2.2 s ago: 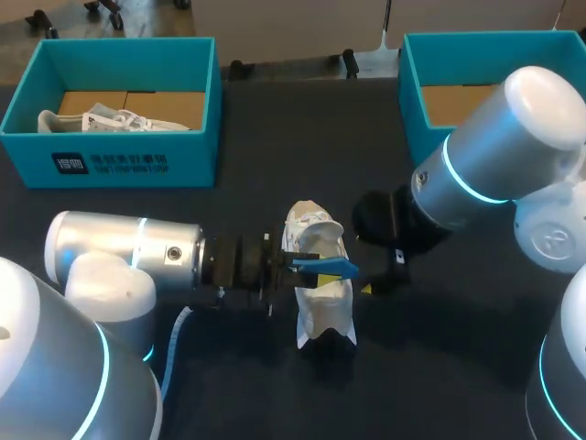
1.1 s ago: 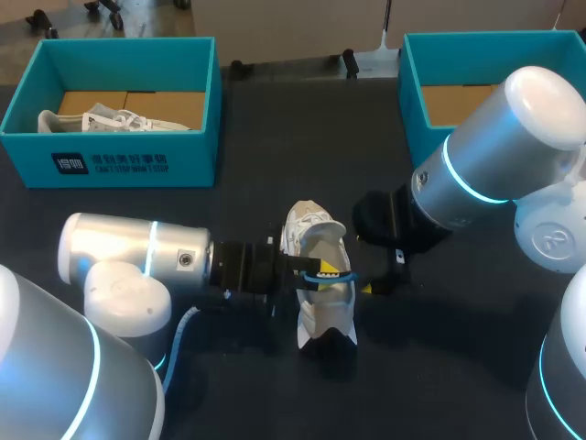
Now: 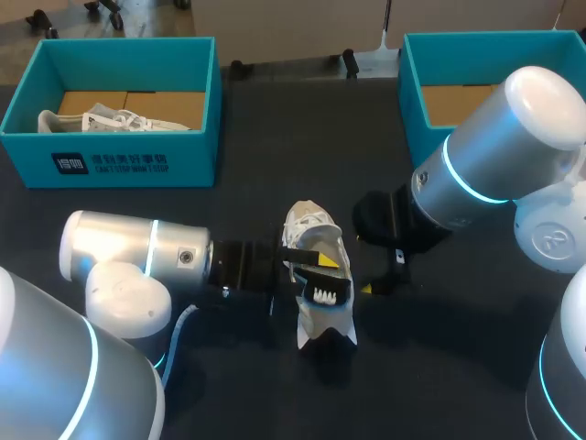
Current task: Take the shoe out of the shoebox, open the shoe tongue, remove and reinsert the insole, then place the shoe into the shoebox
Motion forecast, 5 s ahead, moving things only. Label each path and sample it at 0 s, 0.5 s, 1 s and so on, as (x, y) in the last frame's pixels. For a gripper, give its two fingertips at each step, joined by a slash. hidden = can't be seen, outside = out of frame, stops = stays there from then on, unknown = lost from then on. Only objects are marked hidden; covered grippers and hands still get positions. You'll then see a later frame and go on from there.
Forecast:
black and blue insole: (323, 287) (323, 290) (322, 285) (330, 285) (330, 278) (330, 274) (330, 274) (328, 272) (327, 268) stops
robot's left gripper: (337, 269)/(335, 287) (325, 279)/(324, 291) (322, 283)/(321, 287) (332, 274)/(331, 289) (335, 280)/(334, 289) (333, 280)/(332, 284) (340, 273)/(338, 285) (334, 283)/(334, 287) (332, 275)/(331, 278) (339, 270)/(336, 286) (332, 281)/(331, 284)

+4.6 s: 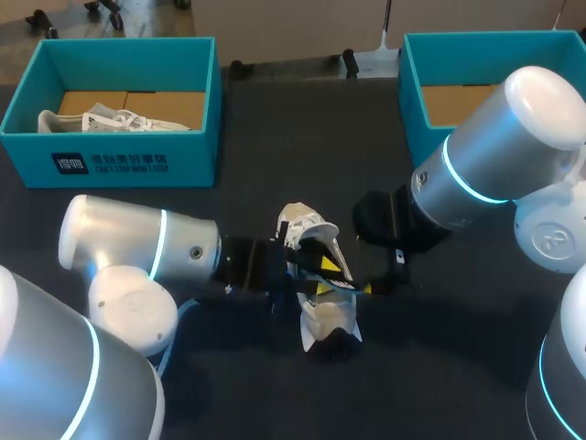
robot's left gripper: (337, 273)/(335, 285) (330, 277)/(330, 280) (339, 268)/(337, 284) (334, 282)/(333, 285) (340, 272)/(338, 282) (333, 271)/(331, 282) (329, 283)/(328, 286) (336, 262)/(333, 281) (338, 269)/(336, 288) (345, 264)/(343, 284) (343, 249)/(340, 273)

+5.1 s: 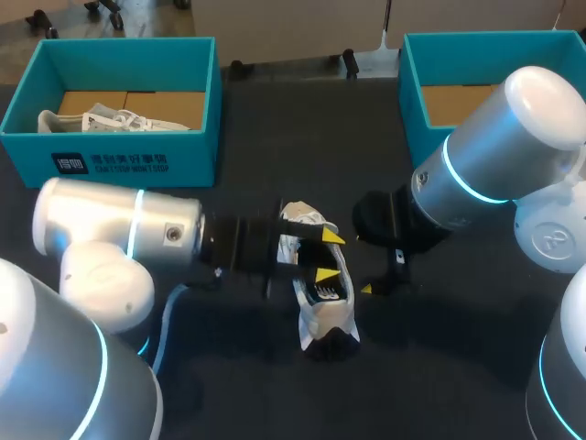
robot's left gripper: (343, 244)/(339, 269) (328, 222)/(315, 266) (297, 222)/(268, 272) (294, 218)/(262, 267) (295, 220)/(262, 268) (296, 223)/(253, 263) (298, 200)/(249, 230) (305, 189)/(251, 210) (308, 196)/(252, 212) (323, 218)/(299, 222) (319, 242)/(318, 242)
robot's right gripper: (368, 290)/(364, 243) (368, 290)/(364, 243) (368, 290)/(364, 243) (368, 290)/(364, 243) (370, 282)/(367, 235) (412, 256)/(401, 210) (459, 219)/(442, 175) (480, 198)/(462, 154) stops

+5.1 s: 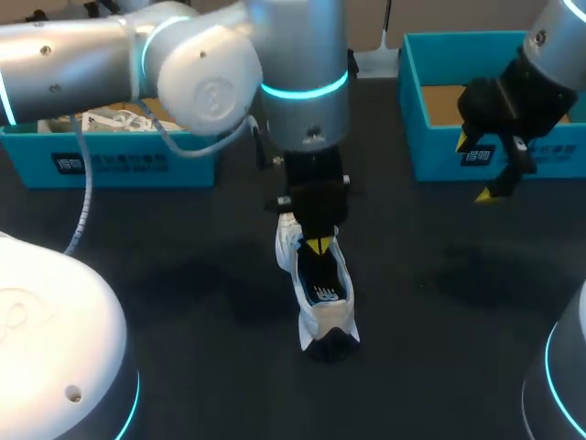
robot's left gripper: (320, 249)/(319, 250) (321, 269)/(321, 269) (322, 268)/(321, 268) (322, 280)/(322, 280) (321, 299)/(320, 299) (329, 299)/(328, 299) (330, 317)/(329, 317) (328, 318)/(327, 318) (325, 298)/(325, 298) (322, 270)/(321, 270) (328, 264)/(313, 267)

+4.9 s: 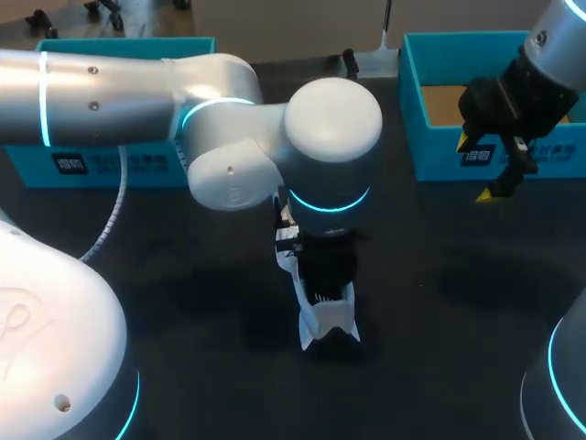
robot's left gripper: (324, 265)/(317, 266) (340, 267)/(296, 275) (337, 266)/(288, 276) (336, 265)/(286, 276) (347, 249)/(296, 261) (336, 216)/(285, 230) (331, 221)/(283, 233) (332, 231)/(290, 239) (319, 238)/(302, 241) (322, 238)/(303, 242) (324, 247)/(299, 251)

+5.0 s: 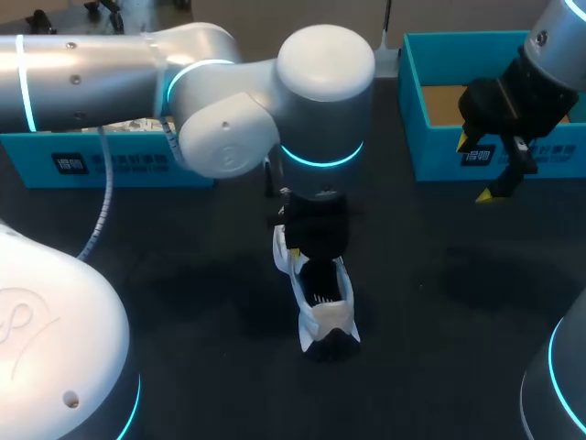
robot's left gripper: (324, 247)/(299, 251) (327, 236)/(298, 241) (323, 253)/(308, 256) (330, 252)/(312, 256) (327, 262)/(309, 266) (331, 246)/(300, 262) (327, 240)/(285, 269) (325, 238)/(295, 276) (316, 238)/(312, 283) (313, 254)/(333, 298) (327, 287)/(339, 336)

